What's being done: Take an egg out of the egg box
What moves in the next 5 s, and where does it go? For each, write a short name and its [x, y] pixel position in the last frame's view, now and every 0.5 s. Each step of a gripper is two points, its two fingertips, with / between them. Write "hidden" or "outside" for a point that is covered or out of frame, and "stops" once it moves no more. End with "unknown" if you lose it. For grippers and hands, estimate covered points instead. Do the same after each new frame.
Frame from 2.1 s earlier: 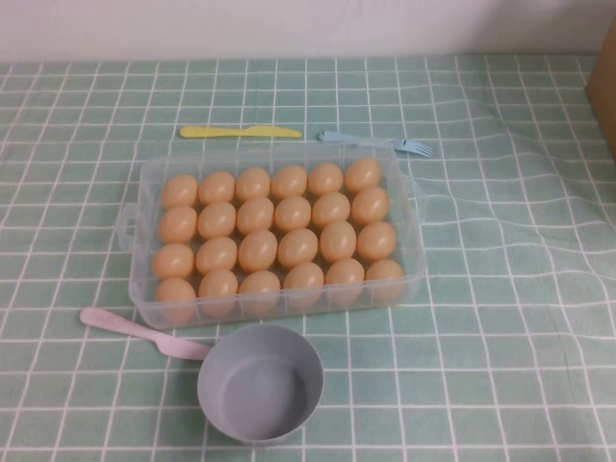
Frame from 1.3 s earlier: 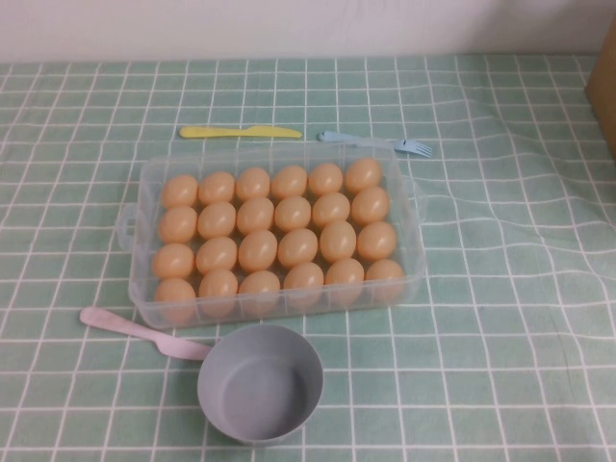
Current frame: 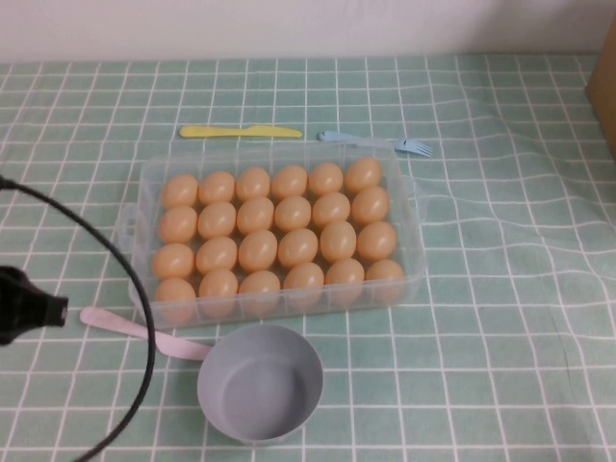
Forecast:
robot's left gripper: [42, 311]/[42, 311] [168, 242]/[168, 242] [178, 256]/[178, 256] [174, 248]/[187, 257] [160, 244]/[190, 265] [166, 241]/[195, 261] [162, 251]/[190, 272] [158, 248]/[185, 269] [162, 245]/[190, 266] [165, 243]/[197, 265] [159, 241]/[193, 264]

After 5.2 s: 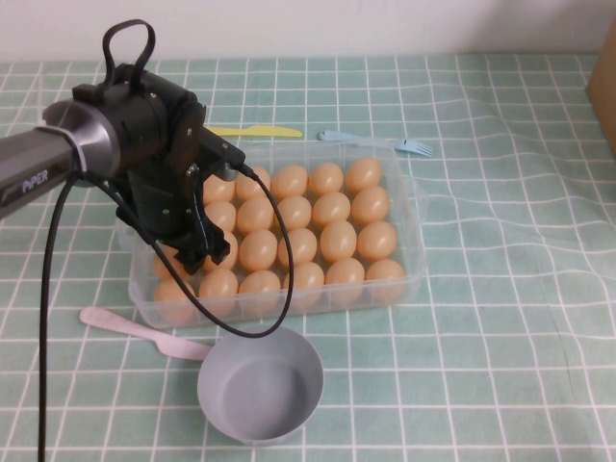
brown egg: [173, 262] [166, 258] [160, 253] [153, 249] [155, 230] hidden hidden hidden [255, 373] [254, 376] [251, 382]
robot's left gripper: [159, 240]/[192, 264] [160, 251]/[192, 275] [160, 251]/[184, 269] [146, 237]/[170, 256] [156, 193]/[187, 211] [168, 289]/[200, 310] [238, 323]/[267, 348] [245, 364]/[271, 389] [250, 360]/[274, 385] [252, 361]/[276, 386] [250, 361]/[278, 391]

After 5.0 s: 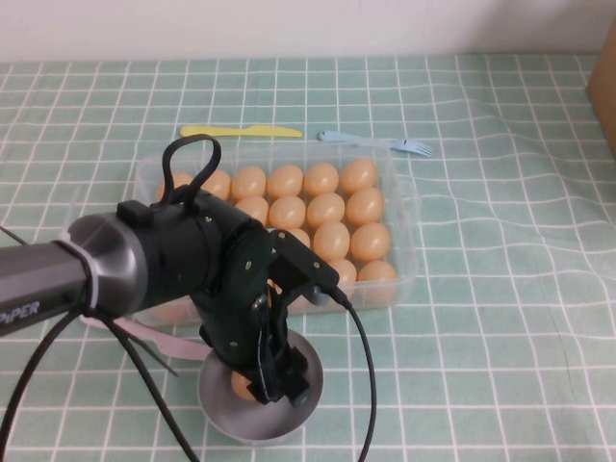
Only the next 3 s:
brown egg: [251, 382] [249, 376] [249, 376] [242, 380] [240, 379] stops
robot's left gripper: [250, 361]/[278, 391] [242, 292]/[272, 321] [198, 262]/[198, 262] [189, 293]/[190, 294] [50, 310]/[50, 310] outside outside

